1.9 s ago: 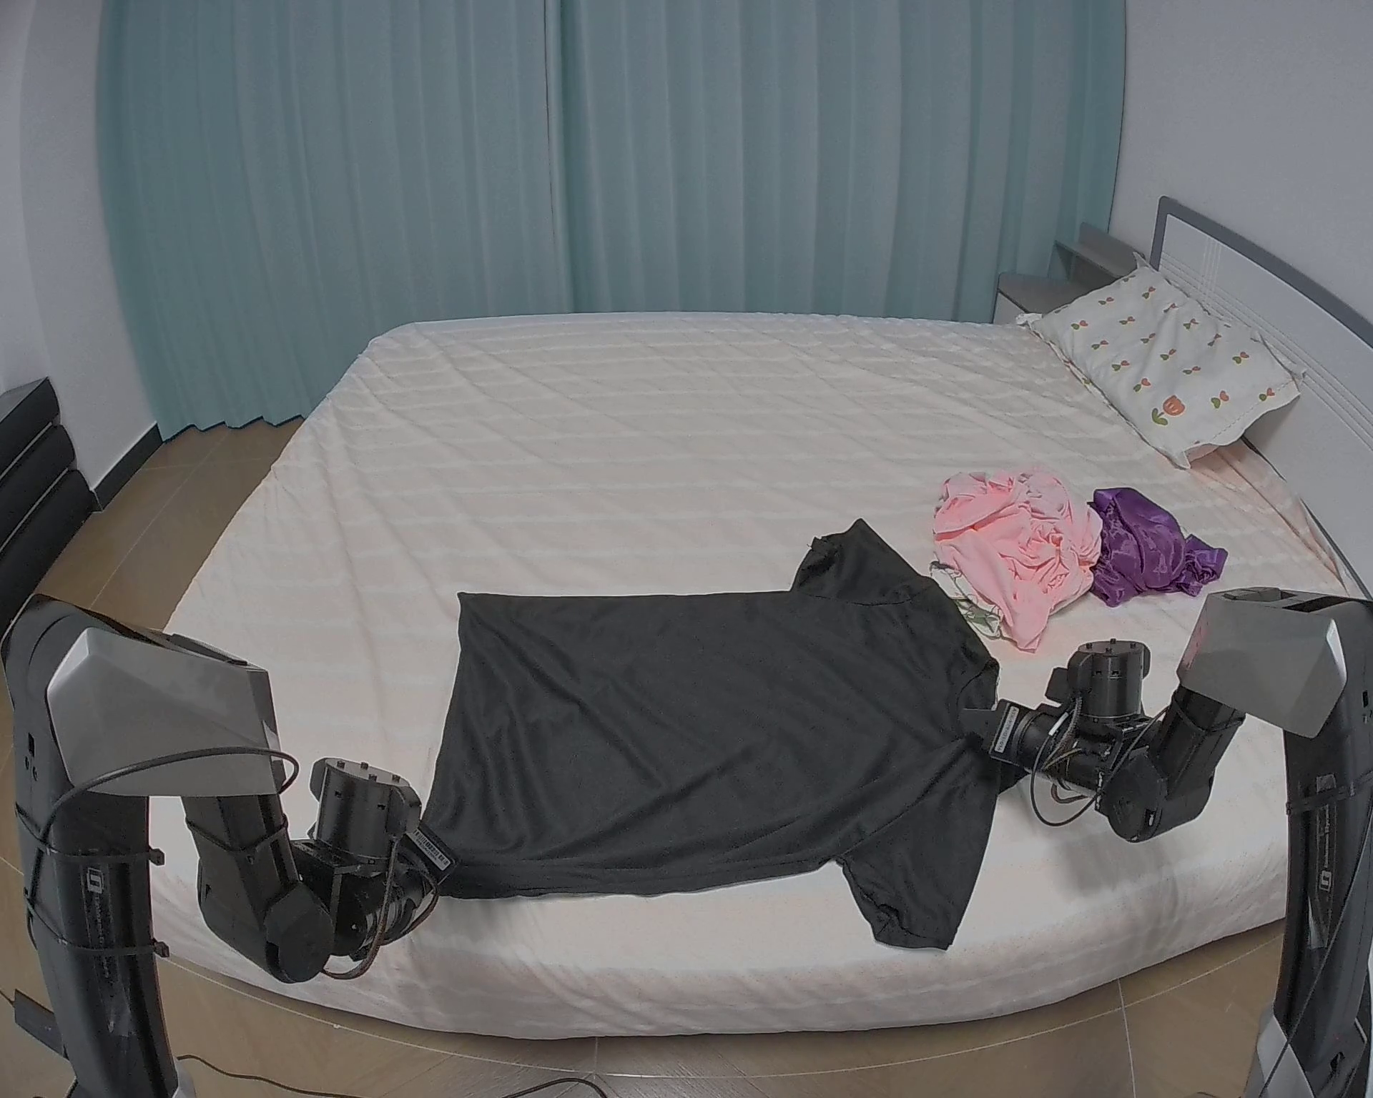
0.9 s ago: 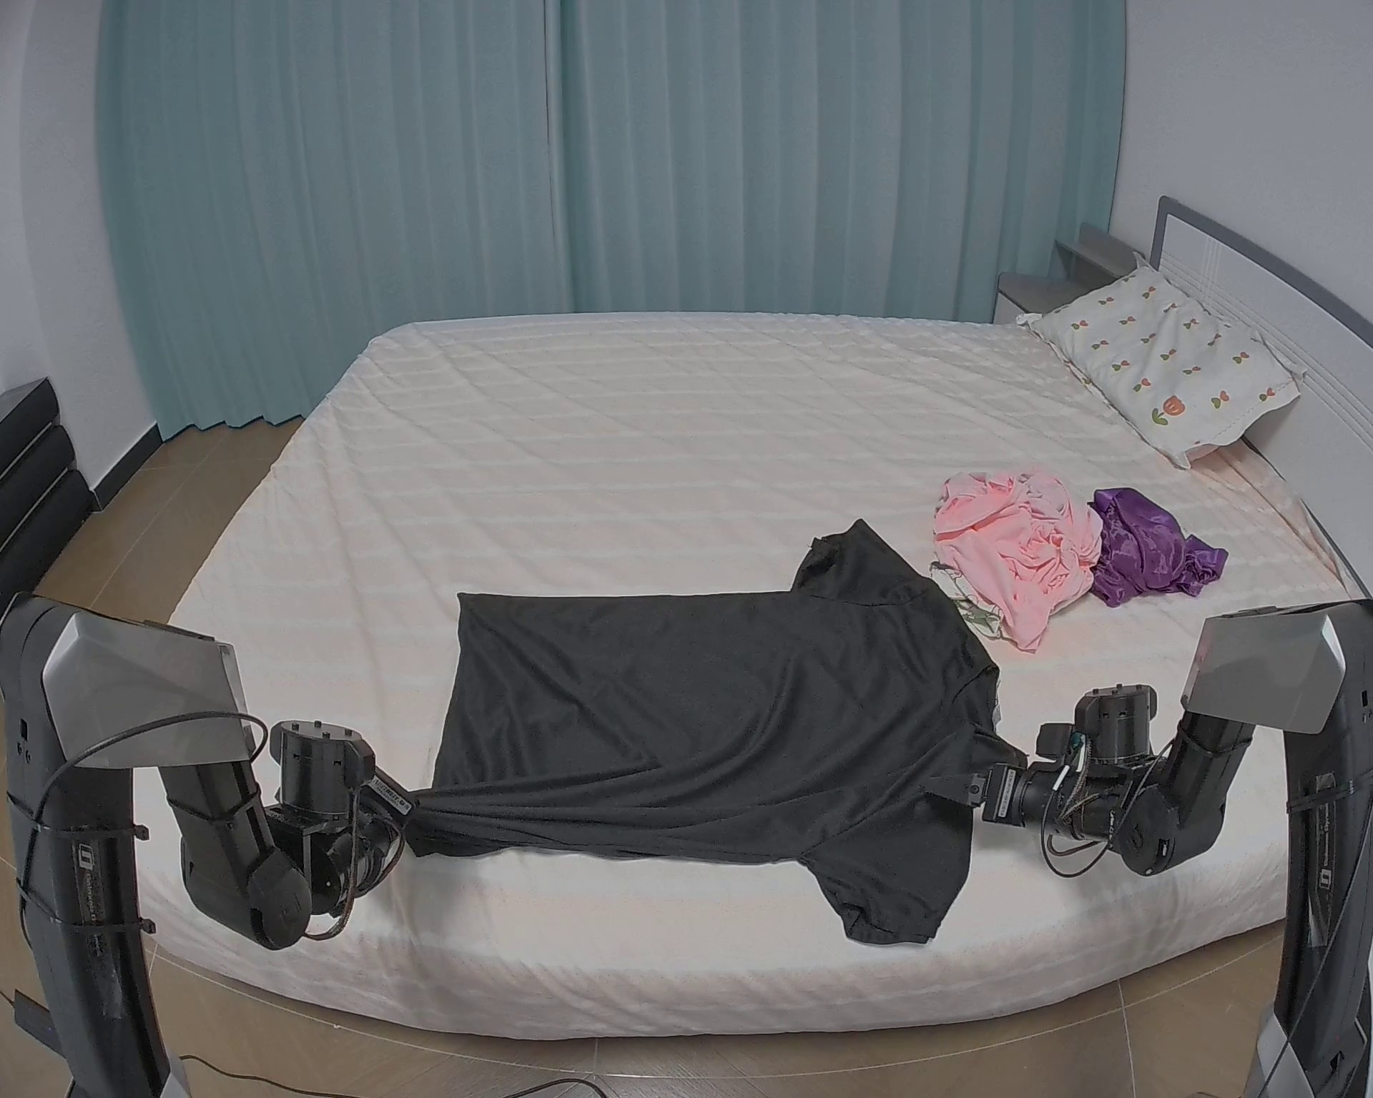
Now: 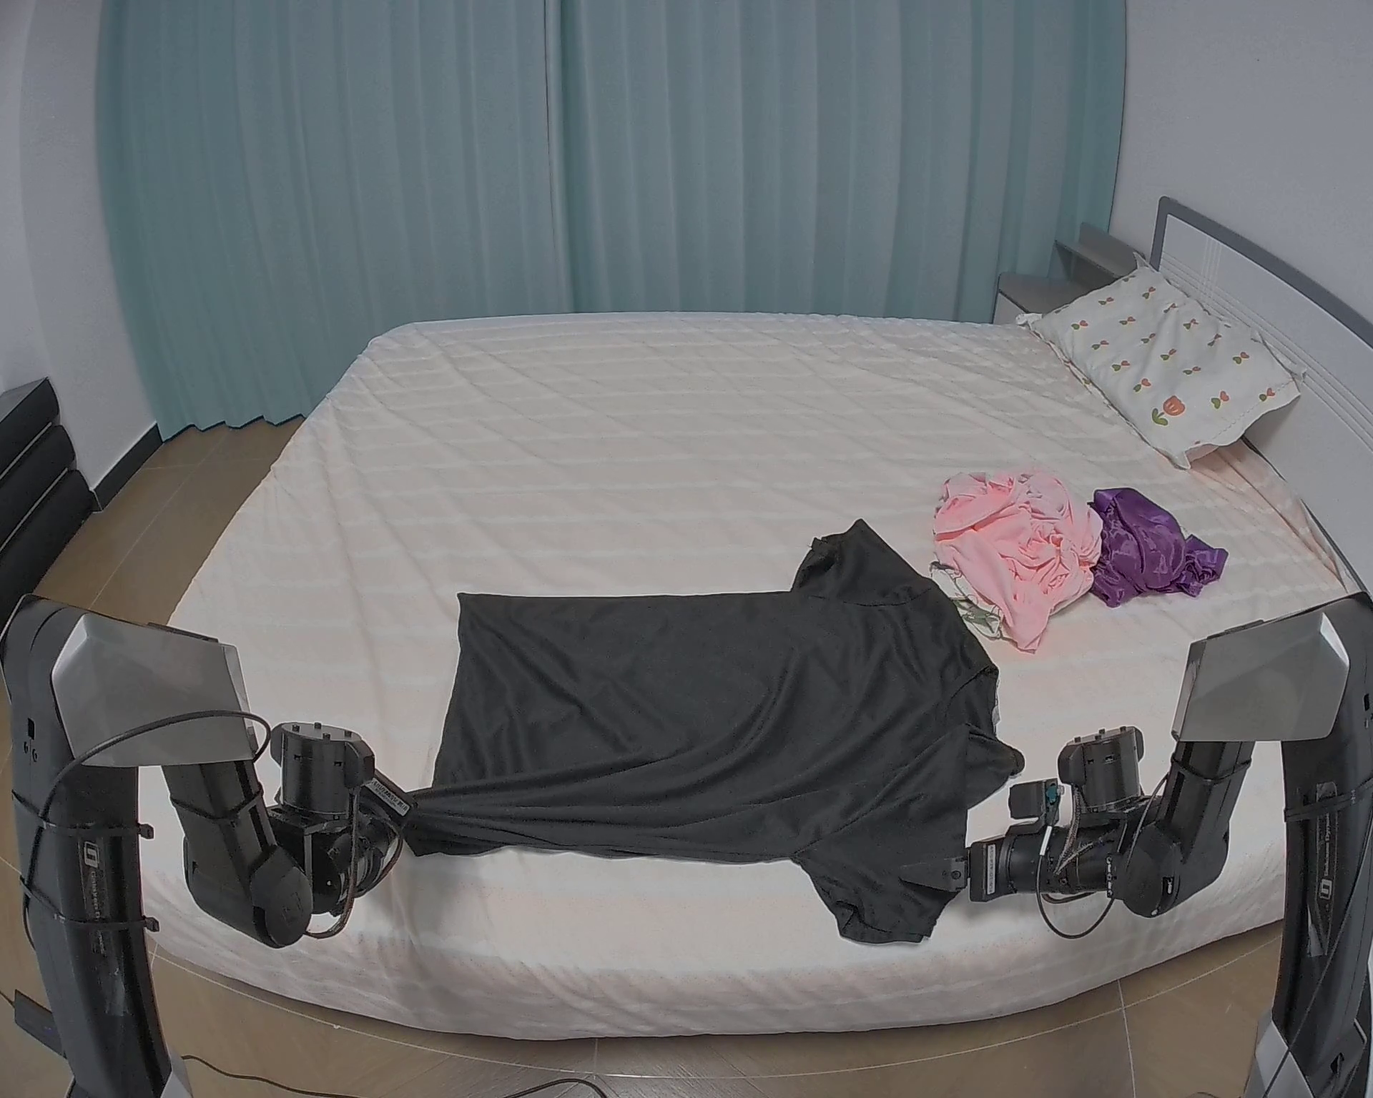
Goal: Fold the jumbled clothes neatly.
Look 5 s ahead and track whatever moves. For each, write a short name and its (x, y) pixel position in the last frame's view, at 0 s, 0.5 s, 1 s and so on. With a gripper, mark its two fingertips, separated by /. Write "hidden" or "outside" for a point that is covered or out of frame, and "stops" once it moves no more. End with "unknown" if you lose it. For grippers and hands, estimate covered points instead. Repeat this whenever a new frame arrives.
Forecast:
black T-shirt: (742, 723) (742, 725) (751, 746) (747, 784) (743, 804) (739, 797) (737, 786) (737, 775) (736, 764) stops
robot's left gripper: (389, 811)/(392, 807) (389, 813)/(391, 809) (402, 853)/(405, 850) (425, 952)/(430, 950) (409, 1009)/(415, 1008) (398, 956)/(403, 954) (386, 881)/(392, 879) (394, 858)/(400, 855) (416, 806)/(421, 804) (436, 781)/(441, 778) (415, 798)/(485, 757)
robot's right gripper: (904, 869)/(967, 853) (938, 874)/(941, 874) (1031, 903)/(1035, 902) (1084, 918)/(1088, 918) (1101, 935)/(1104, 934) (1106, 871)/(1109, 870) (1103, 858)/(1106, 857) (1101, 836)/(1104, 835) (1058, 782)/(1061, 781) (1027, 775)/(1031, 775) (989, 766)/(1047, 775)

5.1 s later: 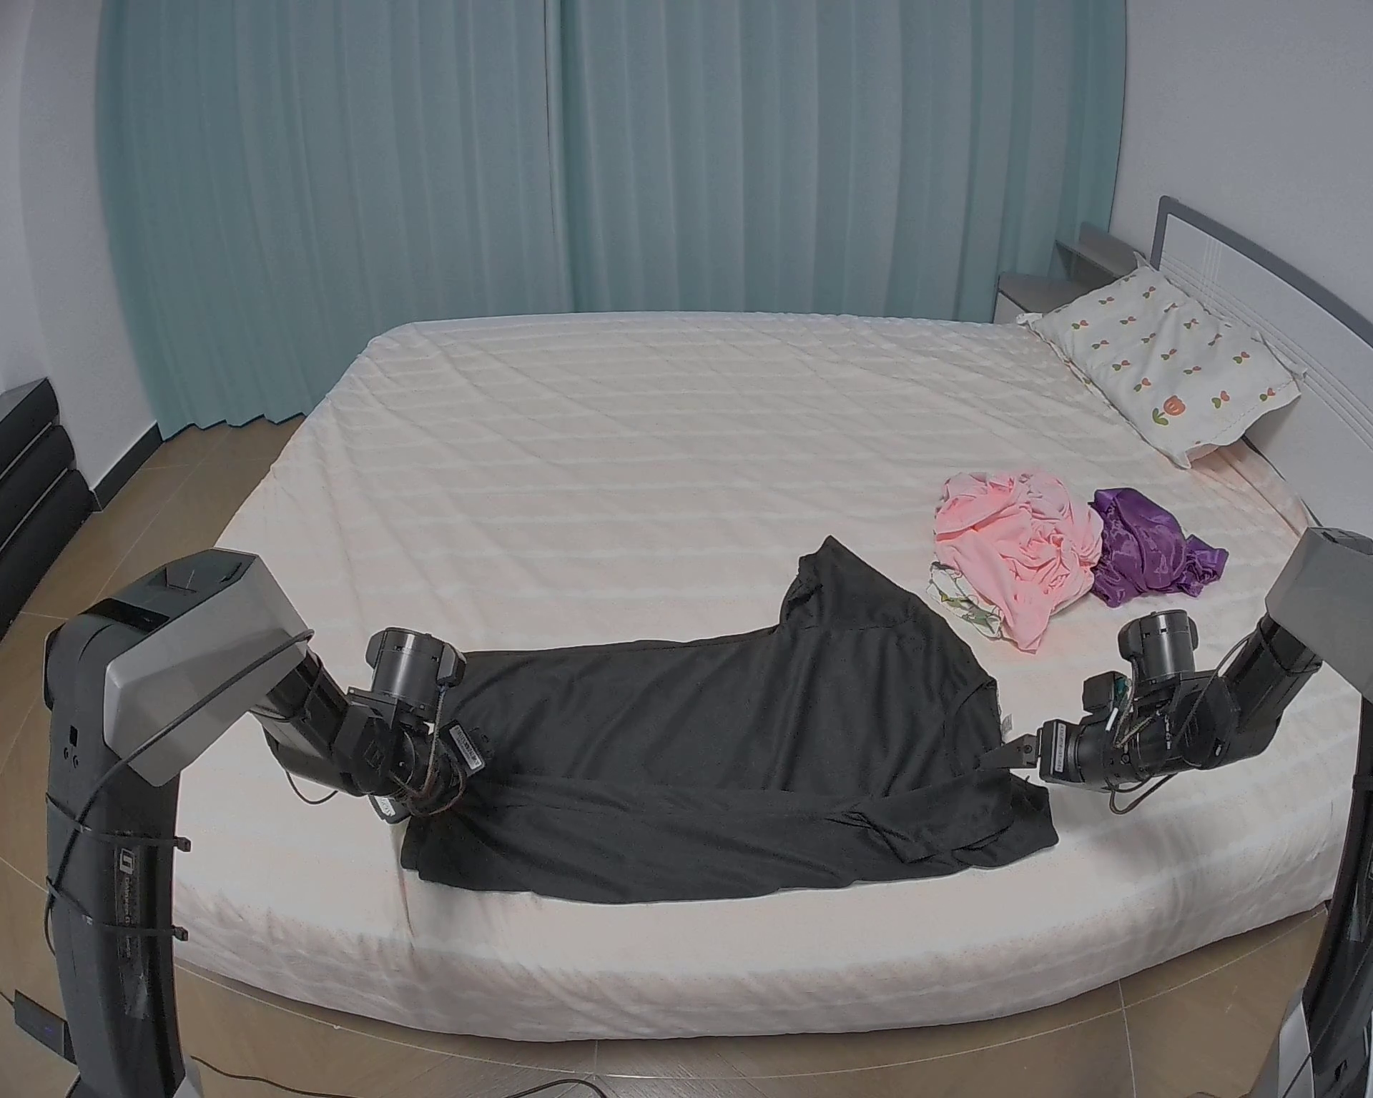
robot's left gripper: (410, 799)/(486, 754) (397, 835)/(465, 776) (389, 852)/(453, 785) (384, 850)/(446, 783) (383, 853)/(445, 786) (383, 854)/(445, 787) (389, 845)/(457, 785) (413, 798)/(486, 747) (415, 781)/(474, 751) (415, 774)/(419, 772) (398, 776)/(416, 763)
robot's right gripper: (986, 758)/(1048, 773) (971, 761)/(1034, 803) (946, 768)/(1011, 818) (971, 804)/(978, 809) (992, 812)/(996, 815) (979, 804)/(1027, 838) (974, 752)/(1042, 799) (966, 746)/(1033, 787) (963, 755)/(1031, 795) (963, 748)/(1029, 788) (964, 743)/(1028, 782)

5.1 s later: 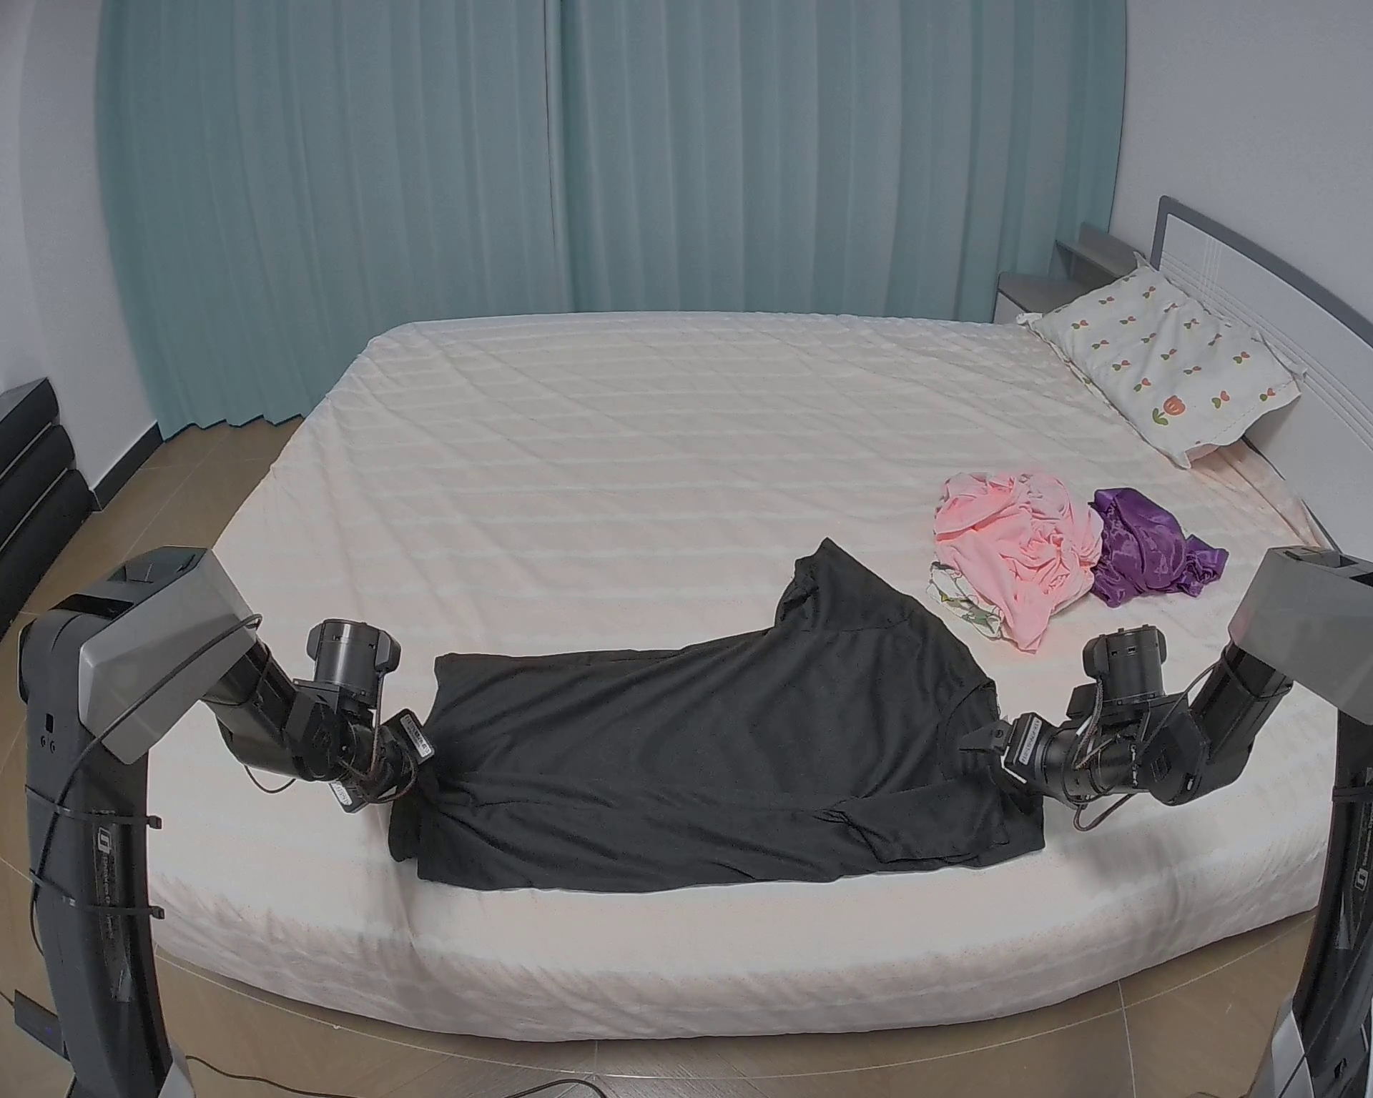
black T-shirt: (727, 753) (727, 753) (727, 753) (726, 751) (724, 746) (721, 742) (719, 740) (719, 740) (719, 761) (718, 801) (704, 817)
robot's left gripper: (386, 783)/(432, 752) (396, 789)/(465, 744) (416, 773)/(420, 771) (411, 768)/(415, 765) (405, 765)/(409, 763) (388, 758)/(392, 755) (392, 745)/(395, 743) (372, 779)/(438, 726) (369, 792)/(427, 723) (370, 800)/(427, 729) (383, 791)/(439, 719)
robot's right gripper: (963, 744)/(1027, 783) (959, 747)/(1022, 785) (952, 752)/(1018, 777) (932, 765)/(998, 783) (969, 765)/(973, 767) (988, 722)/(991, 724) (983, 730)/(988, 732) (957, 712)/(1013, 749) (970, 701)/(1017, 755) stops

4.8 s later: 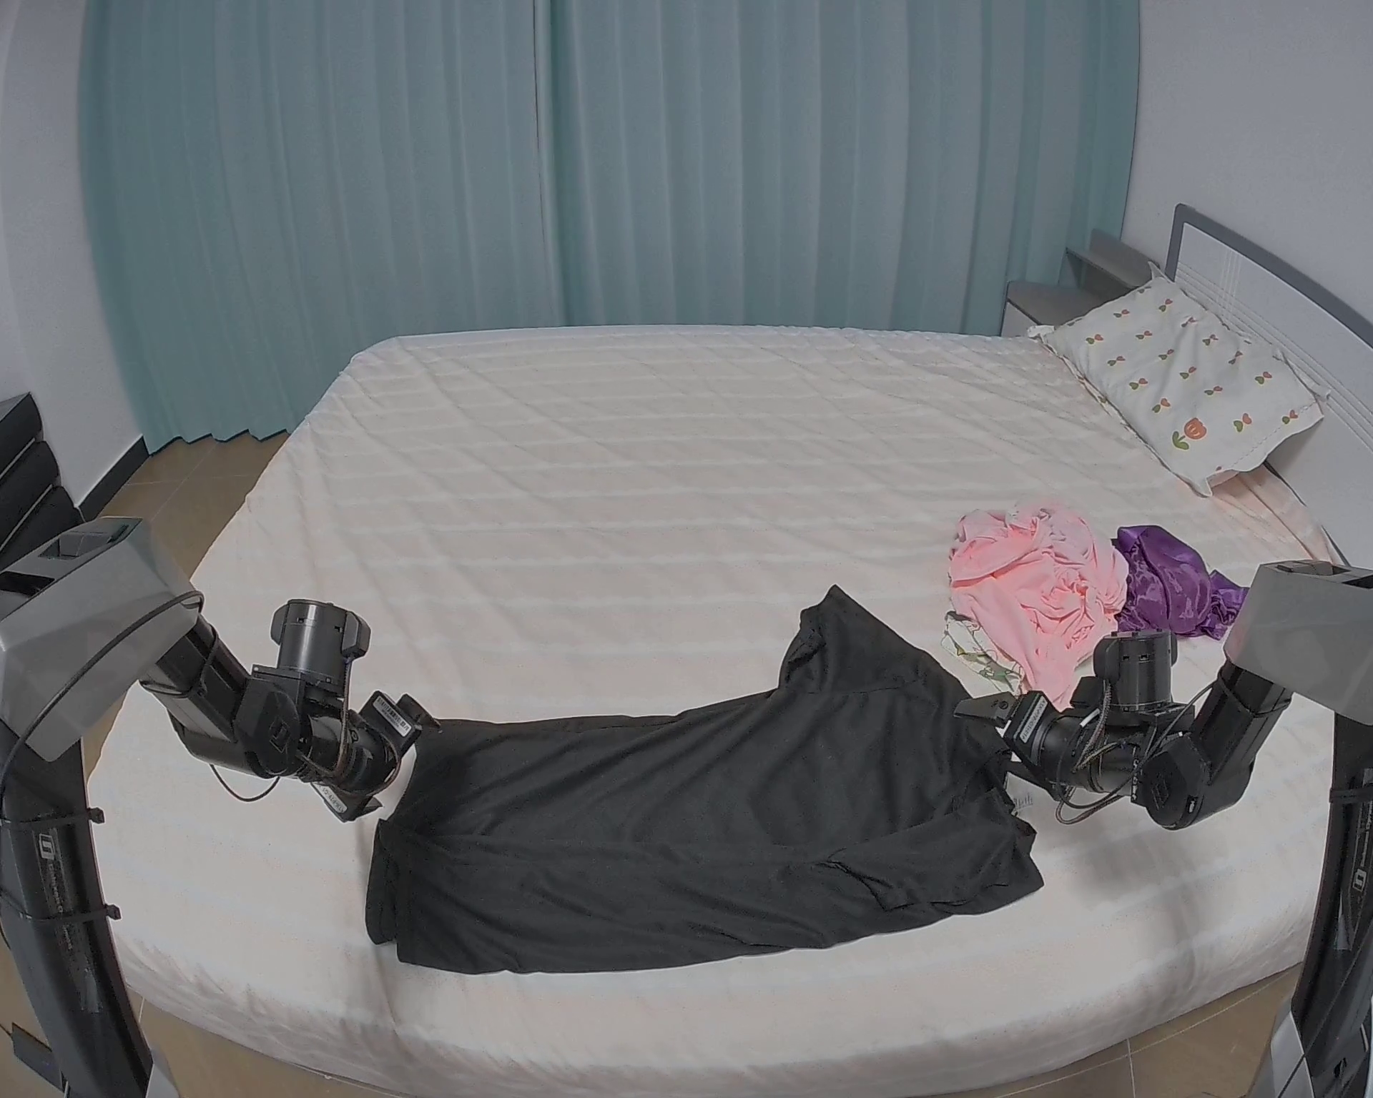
black T-shirt: (717, 815) (684, 819) (684, 846) (684, 873) (684, 873) (684, 873) (682, 864) (682, 866) (682, 866) (671, 850) (667, 856)
robot's left gripper: (379, 799)/(436, 727) (383, 782)/(436, 707) (382, 782)/(436, 708) (347, 781)/(415, 733) (363, 786)/(430, 751) (385, 772)/(394, 767) (366, 739)/(369, 737) (370, 738)/(374, 736) (370, 734)/(374, 732) (348, 709)/(352, 707) (338, 721)/(342, 718)
robot's right gripper: (961, 708)/(1010, 763) (961, 708)/(1010, 763) (958, 712)/(1008, 765) (958, 716)/(1008, 769) (954, 720)/(1005, 773) (941, 719)/(996, 764) (903, 710)/(967, 735) (861, 699)/(928, 717) (908, 713)/(912, 714) (931, 664)/(935, 666) (945, 689)/(949, 691)

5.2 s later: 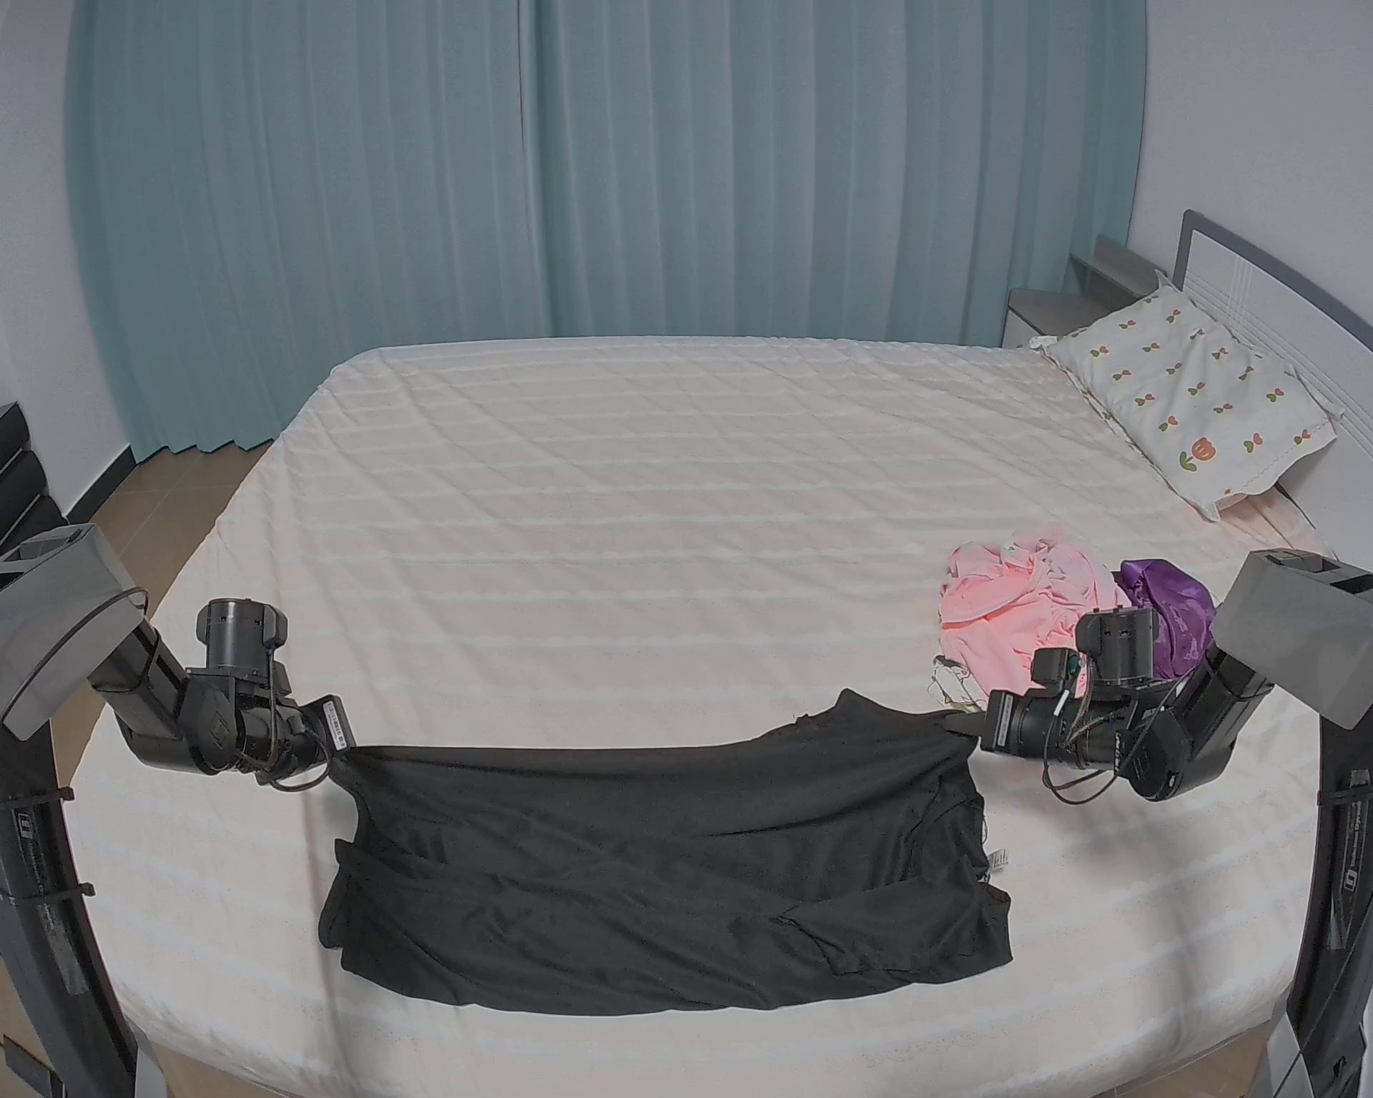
black T-shirt: (667, 864) (673, 891) stops
robot's left gripper: (337, 749)/(341, 747) (341, 821)/(346, 820) (312, 848)/(390, 829) (314, 837)/(361, 768) (313, 835)/(356, 766) (314, 839)/(357, 770) (314, 841)/(358, 773) (325, 839)/(385, 781) (350, 819)/(354, 816) (343, 793)/(346, 789) (342, 784)/(345, 779)
robot's right gripper: (953, 724)/(957, 725) (964, 832)/(968, 831) (938, 806)/(997, 807) (891, 787)/(951, 797) (902, 814)/(928, 817) (948, 844)/(951, 844) (940, 862)/(976, 856) (925, 823)/(984, 828) (930, 780)/(987, 799) (923, 772)/(990, 814) (908, 811)/(981, 858)

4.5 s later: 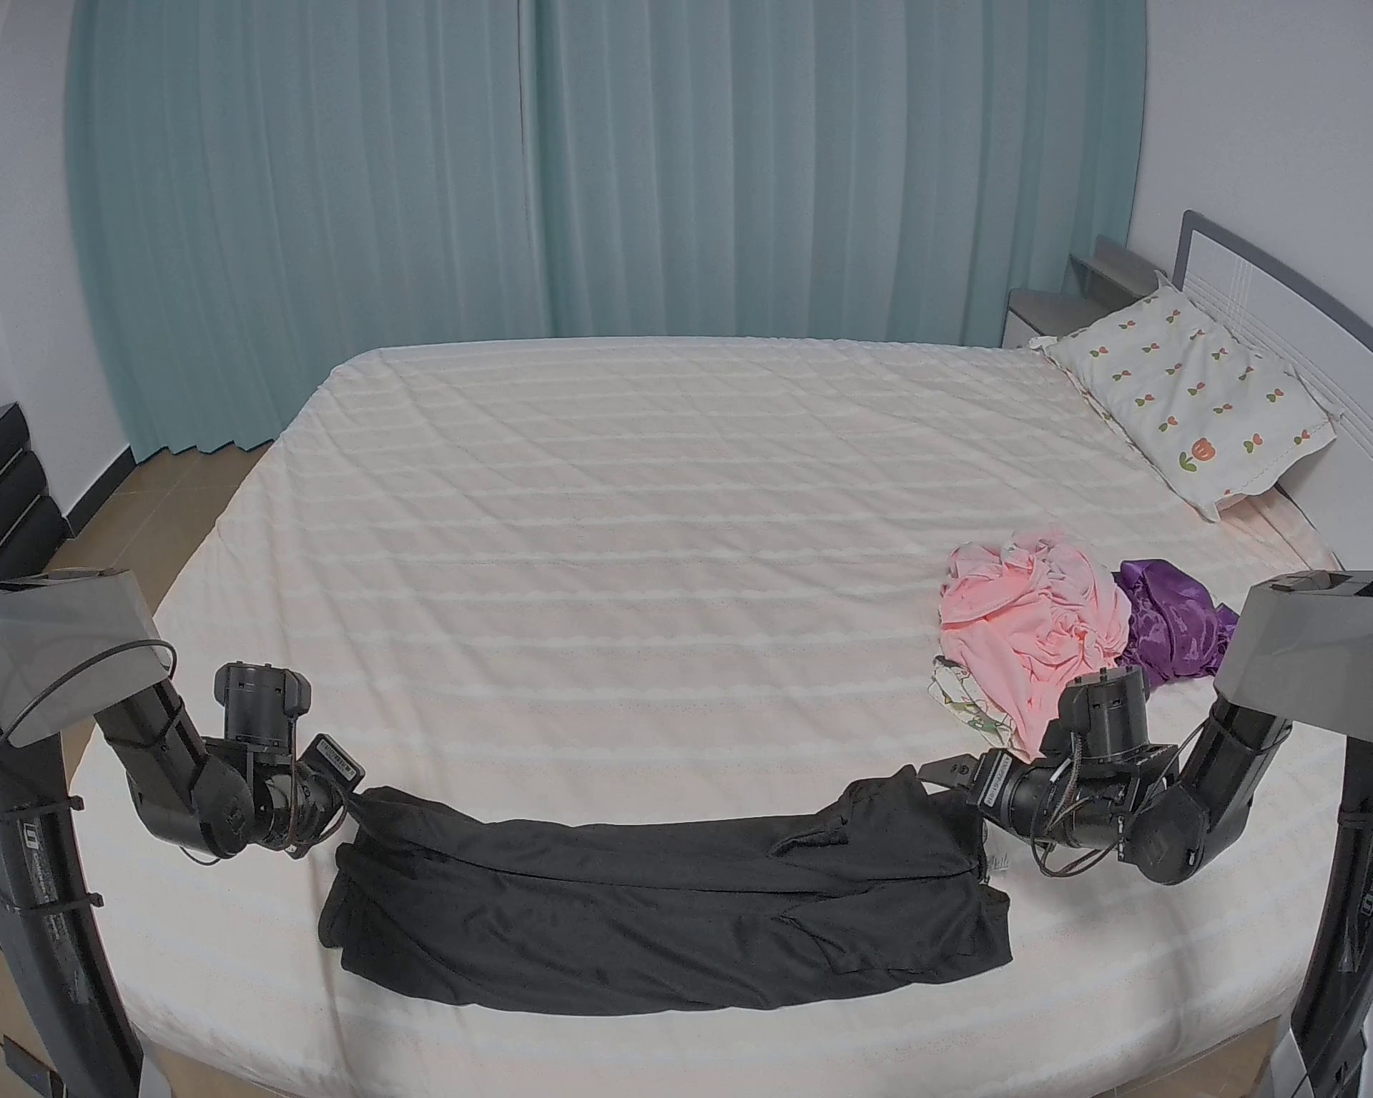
black T-shirt: (674, 901) (674, 901) (674, 901) (674, 901) (674, 901) (669, 887) (666, 873) (672, 886) (674, 890) (674, 886) (674, 875)
robot's left gripper: (343, 793)/(346, 789) (342, 784)/(345, 779) (341, 783)/(344, 778) (340, 783)/(343, 778) (339, 782)/(342, 778) (337, 775)/(340, 770) (320, 717)/(323, 713) (341, 818)/(344, 814) (331, 856)/(378, 821) (316, 889)/(379, 833) (315, 922)/(377, 863)
robot's right gripper: (923, 772)/(990, 814) (908, 811)/(981, 858) (883, 821)/(955, 871) (876, 835)/(950, 883) (886, 830)/(949, 871) (927, 813)/(931, 816) (937, 698)/(941, 701) (950, 803)/(954, 806) (928, 817)/(965, 835) (934, 820)/(1009, 861) (946, 846)/(1020, 885)

